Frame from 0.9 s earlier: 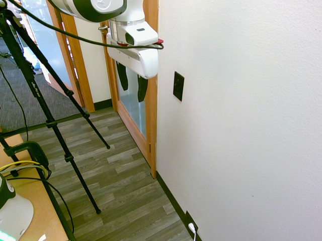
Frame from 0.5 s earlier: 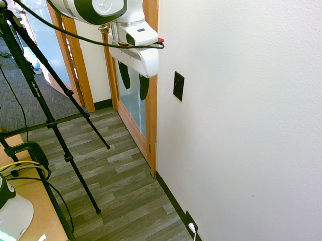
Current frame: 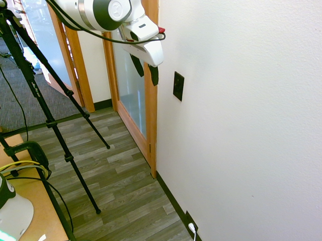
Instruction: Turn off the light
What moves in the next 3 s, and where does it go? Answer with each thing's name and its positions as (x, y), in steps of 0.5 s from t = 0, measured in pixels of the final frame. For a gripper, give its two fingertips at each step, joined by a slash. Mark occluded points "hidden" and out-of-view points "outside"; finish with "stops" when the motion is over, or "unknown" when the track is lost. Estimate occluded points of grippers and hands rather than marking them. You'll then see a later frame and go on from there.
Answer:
gripper: (156, 83)/(144, 75) (165, 80)/(155, 73) (175, 85)/(166, 77) (178, 84)/(170, 77) (174, 84)/(170, 80) (176, 81)/(176, 81) (176, 85)/(176, 85)

